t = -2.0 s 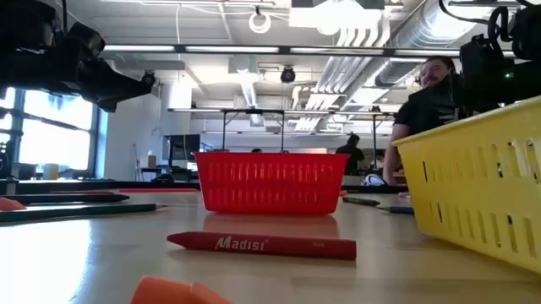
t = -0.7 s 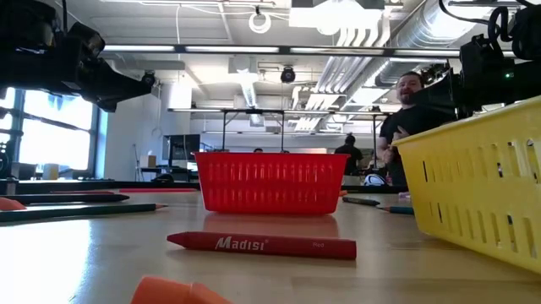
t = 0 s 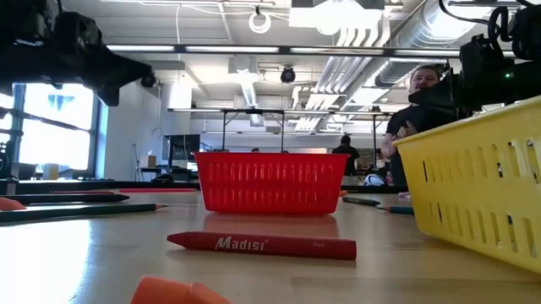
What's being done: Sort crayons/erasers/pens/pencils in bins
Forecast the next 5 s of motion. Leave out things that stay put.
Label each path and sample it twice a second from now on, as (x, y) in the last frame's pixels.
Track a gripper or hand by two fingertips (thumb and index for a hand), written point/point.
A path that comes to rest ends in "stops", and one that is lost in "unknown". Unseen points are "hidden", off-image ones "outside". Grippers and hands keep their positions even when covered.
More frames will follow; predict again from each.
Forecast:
black pen: (65, 198) (65, 198) (65, 198) (65, 198) (65, 198) (65, 198) (65, 198) (67, 198) (71, 195) (108, 167) (191, 123)
robot's left gripper: (152, 59)/(152, 59) (172, 69)/(172, 69) (187, 98)/(187, 98) (158, 109)/(158, 109) (121, 126)/(121, 126) (103, 151)/(103, 149) (97, 180)/(98, 181) (100, 192)/(100, 192) (100, 192)/(100, 192) (138, 157)/(138, 156) (236, 85)/(236, 84)

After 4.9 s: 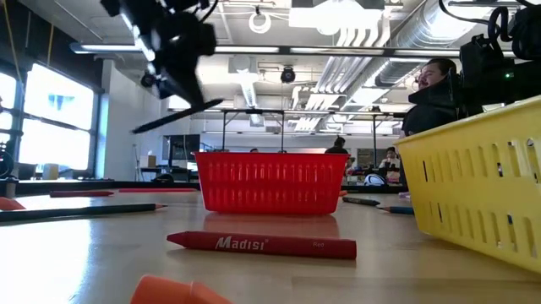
black pen: (178, 117) (227, 139) (277, 162) hidden hidden hidden hidden hidden hidden hidden hidden
robot's left gripper: (209, 99)/(209, 98) (287, 94)/(287, 93) (295, 144)/(296, 144) (289, 161)/(290, 161) (288, 160)/(291, 160) (291, 120)/(293, 120) (284, 78)/(284, 78) (290, 35)/(290, 35) (288, 22)/(288, 22) (288, 33)/(288, 33) (260, 73)/(260, 73)

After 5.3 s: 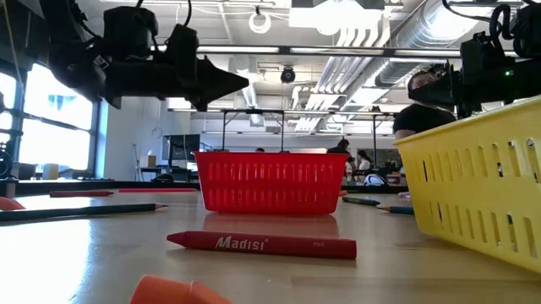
grey pen: hidden hidden hidden hidden hidden hidden hidden hidden hidden (397, 82) (362, 82)
robot's left gripper: (248, 76)/(248, 76) (238, 85)/(238, 85) (237, 90)/(237, 90) (232, 101)/(232, 101) (232, 101)/(232, 101) (232, 101)/(232, 101) (232, 102)/(232, 102) (232, 102)/(232, 102) (231, 102)/(231, 102) (231, 102)/(231, 102) (231, 95)/(231, 95)
robot's right gripper: (408, 96)/(408, 96) (405, 82)/(405, 82) (398, 116)/(398, 116) (426, 162)/(429, 162) (436, 189)/(443, 189) (434, 200)/(443, 200) (433, 203)/(441, 203) (435, 201)/(436, 201) (401, 169)/(402, 169) (378, 108)/(379, 109) (347, 75)/(348, 75)

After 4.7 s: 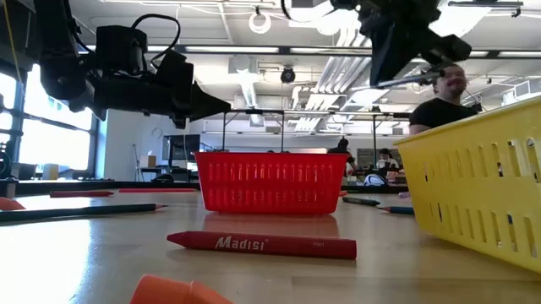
grey pen: (397, 82) (338, 83) (288, 115) (260, 149) hidden hidden hidden hidden hidden hidden hidden
human hand: outside outside outside outside (450, 22)/(507, 4) (441, 47)/(507, 19) outside outside outside outside outside
robot's left gripper: (231, 100)/(231, 100) (230, 97)/(230, 96) (229, 97)/(229, 97) (230, 97)/(230, 97) (230, 98)/(230, 98) (230, 98)/(230, 98) (230, 98)/(230, 98) (230, 98)/(230, 98) (229, 103)/(229, 103) (231, 108)/(231, 108) (241, 128)/(241, 128)
robot's right gripper: (374, 87)/(375, 87) (324, 77)/(324, 77) (277, 108)/(277, 108) (258, 146)/(258, 146) (264, 160)/(264, 160) (264, 163)/(266, 163) (269, 150)/(272, 150) (261, 122)/(261, 122) (284, 119)/(284, 119) (345, 117)/(345, 117) (356, 107)/(356, 107)

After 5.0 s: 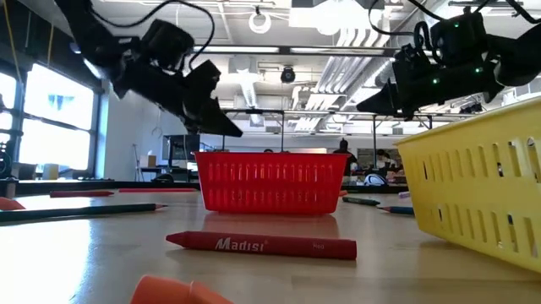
red crayon: (81, 193) (81, 193) (81, 193) (81, 193) (81, 193) (78, 193) (85, 192) (99, 182) (125, 154) (175, 114) (230, 78)
robot's left gripper: (241, 128)/(241, 128) (157, 137)/(157, 137) (120, 156)/(122, 156) (105, 171)/(106, 171) (102, 176)/(104, 176) (93, 189)/(94, 190) (96, 189)/(96, 189) (120, 176)/(120, 176) (144, 136)/(144, 136) (186, 85)/(186, 84) (254, 57)/(254, 56)

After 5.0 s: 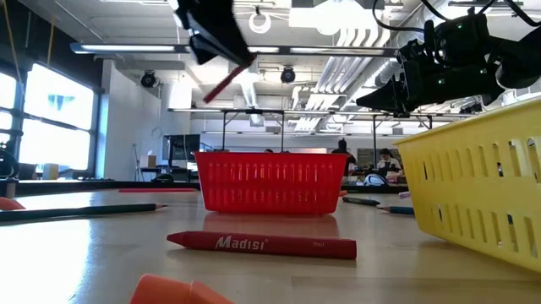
red crayon: (230, 78) (272, 118) (276, 164) (276, 179) (276, 192) hidden hidden hidden hidden hidden hidden
robot's left gripper: (254, 57)/(254, 56) (293, 94)/(294, 93) (292, 150)/(292, 150) (294, 163)/(295, 164) (307, 171)/(308, 171) (326, 134)/(328, 133) (335, 106)/(335, 106) (342, 96)/(342, 96) (289, 71)/(289, 71) (259, 81)/(259, 81) (250, 67)/(250, 67)
robot's right gripper: (356, 102)/(356, 102) (356, 102)/(356, 102) (356, 102)/(356, 102) (356, 103)/(356, 103) (356, 104)/(356, 104) (356, 104)/(356, 104) (357, 107)/(357, 107) (357, 107)/(357, 107) (357, 108)/(357, 108) (357, 108)/(357, 108) (361, 117)/(361, 117)

